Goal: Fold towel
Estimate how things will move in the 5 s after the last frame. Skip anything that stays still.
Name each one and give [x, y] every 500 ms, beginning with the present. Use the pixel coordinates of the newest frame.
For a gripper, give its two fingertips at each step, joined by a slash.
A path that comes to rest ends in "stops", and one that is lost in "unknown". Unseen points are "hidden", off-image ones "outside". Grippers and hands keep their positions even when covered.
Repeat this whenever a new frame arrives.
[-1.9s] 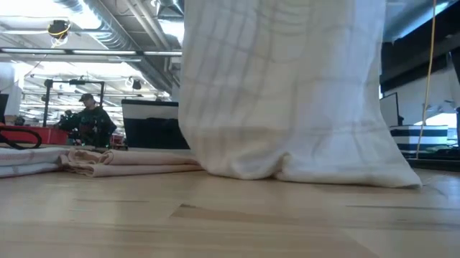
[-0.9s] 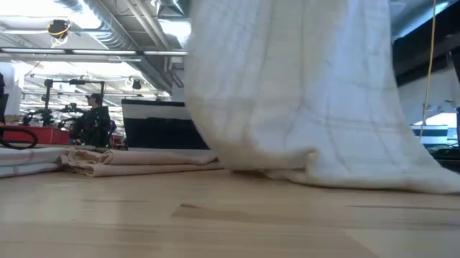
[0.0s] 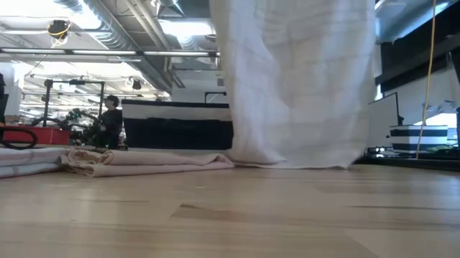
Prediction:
white checked towel: [296, 83] [313, 86] [269, 100] [233, 125] [232, 184] [241, 188] [241, 188] [241, 188] [241, 190] stops
robot's left gripper: outside outside outside outside [69, 41]/outside [244, 86]/[251, 73] [245, 153]/[253, 148] [227, 132]/[228, 132] [186, 136]/[188, 136] [249, 93]/[255, 87] [262, 125]/[265, 127]
robot's right gripper: outside outside outside outside outside [380, 115]/[378, 114] [375, 172]/[377, 168] [387, 179]/[385, 172] [380, 177]/[378, 168] [375, 178]/[375, 171] [373, 176]/[373, 168]

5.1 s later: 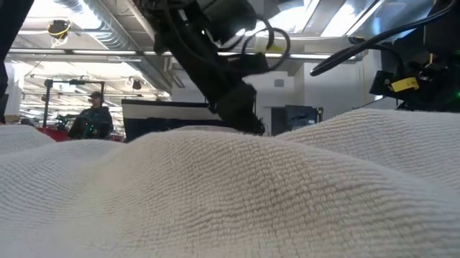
navy and white striped basket: [185, 130] [185, 130] [185, 130] [186, 130] [188, 130] [170, 129] [140, 127] [109, 125] [96, 125] stops
robot's left gripper: [259, 135]/[262, 138] [242, 139]/[243, 139] [188, 125]/[189, 125] [197, 121]/[202, 118] [202, 103]/[204, 105] [194, 117]/[194, 118] [152, 93]/[152, 94] [121, 113]/[122, 114] [144, 91]/[147, 96] [226, 96]/[226, 97] [221, 142]/[218, 149]
robot's right gripper: [373, 176]/[373, 168] [372, 176]/[372, 167] [373, 176]/[372, 167] [374, 177]/[373, 168] [374, 177]/[373, 168] [374, 177]/[373, 168] [371, 176]/[370, 168] [372, 177]/[370, 169] [373, 178]/[371, 169] [370, 172]/[367, 164] [367, 170]/[364, 162]

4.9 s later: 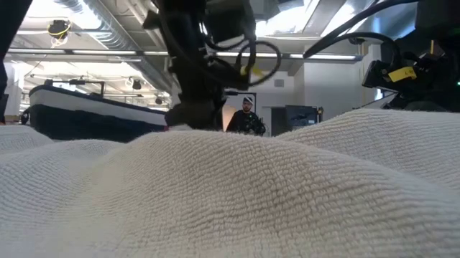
white checked towel: [241, 191] [240, 187] [239, 179] [239, 162] [237, 166] [236, 175] [235, 182] [236, 180] [237, 178] [234, 176] [229, 172]
robot's left gripper: [222, 138]/[219, 145] [221, 141]/[222, 142] [235, 69]/[235, 69] outside outside [216, 16]/[216, 16] [200, 58]/[200, 58] [200, 58]/[200, 58] [215, 33]/[216, 33] [202, 73]/[202, 74] [198, 92]/[199, 92]
robot's right gripper: [367, 170]/[364, 162] [368, 170]/[365, 162] [385, 146]/[377, 145] [382, 99]/[379, 101] [396, 160]/[394, 152] outside/[455, 172] [407, 162]/[410, 162] [404, 176]/[407, 176] [368, 99]/[369, 99] [367, 92]/[368, 92] [375, 119]/[376, 119]

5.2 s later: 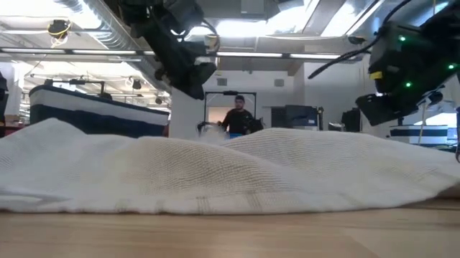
white checked towel: [226, 171] [226, 171] [226, 171] [226, 170] [224, 170] [225, 167] [231, 153] [234, 132] [234, 107] [232, 113] [243, 130]
robot's left gripper: [199, 96]/[203, 97] [216, 35]/[217, 26] [177, 44]/[169, 26] [150, 66]/[138, 45] [72, 119]/[26, 104] outside outside outside outside outside [139, 2]/[139, 2]
robot's right gripper: [371, 122]/[375, 121] [369, 103]/[364, 114] outside outside outside outside outside outside outside outside outside

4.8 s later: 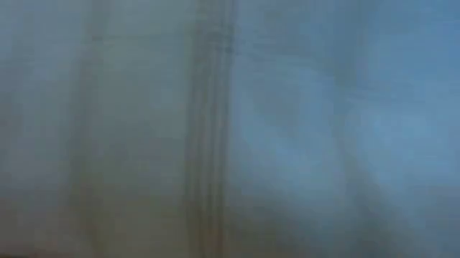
white checked towel: [230, 129] [262, 133] [277, 148] [277, 163] [285, 160] [293, 157] [295, 156] [287, 159] [289, 161] [293, 162] [296, 164]
folded pink towel: hidden hidden [115, 167] [115, 167] [129, 166] [144, 165] [154, 164] [158, 163] [157, 163] [154, 164] [145, 164]
folded white towel with pink stripes: hidden [30, 162] [30, 162] [30, 162] [34, 162] [38, 162] stops
robot's left gripper: outside [180, 42]/[180, 42] [196, 92]/[196, 92] [198, 140]/[198, 140] [212, 126]/[212, 126] [214, 125]/[214, 125] [219, 124]/[220, 124] [212, 129]/[214, 130] [190, 115]/[196, 120] [146, 144]/[145, 142] [107, 173]/[107, 176]
robot's right gripper: outside [437, 73]/[437, 73] [418, 108]/[418, 108] [407, 129]/[407, 129] [403, 124]/[403, 124] [400, 130]/[400, 130] [398, 133]/[399, 133] [389, 135]/[398, 132] [378, 141]/[390, 137] [337, 140]/[340, 142] [357, 178]/[357, 175]

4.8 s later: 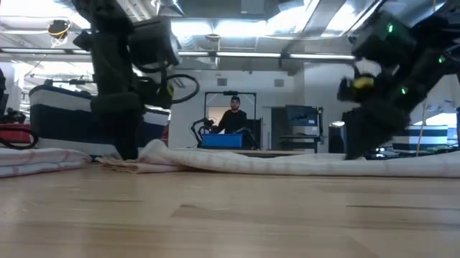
white checked towel: [295, 163] [297, 164] [300, 165] [300, 166] [276, 170] [248, 174] stops
navy and white striped basket: [96, 126] [96, 126] [96, 126] [96, 126] [96, 126] [93, 126] [87, 127] stops
folded pink towel: [152, 165] [135, 163] [118, 161] [103, 159] [105, 154] [111, 149] stops
folded white towel with pink stripes: [40, 162] [38, 159] [35, 156] [33, 153] [30, 152] stops
robot's left gripper: [136, 166]/[135, 168] [64, 168]/[64, 173] [139, 111]/[141, 109] [191, 147]/[195, 147] [151, 175]/[147, 176] [188, 99]/[190, 96] [171, 161]/[172, 161] [172, 159]/[172, 159] stops
robot's right gripper: [342, 159]/[343, 159] [378, 181]/[377, 179] [346, 134]/[345, 137] [346, 148]/[348, 145] [424, 168]/[411, 175] [344, 92]/[340, 92] [351, 135]/[350, 134] [352, 140]/[354, 141] [365, 133]/[362, 135] [380, 155]/[372, 154] [374, 160]/[372, 160]

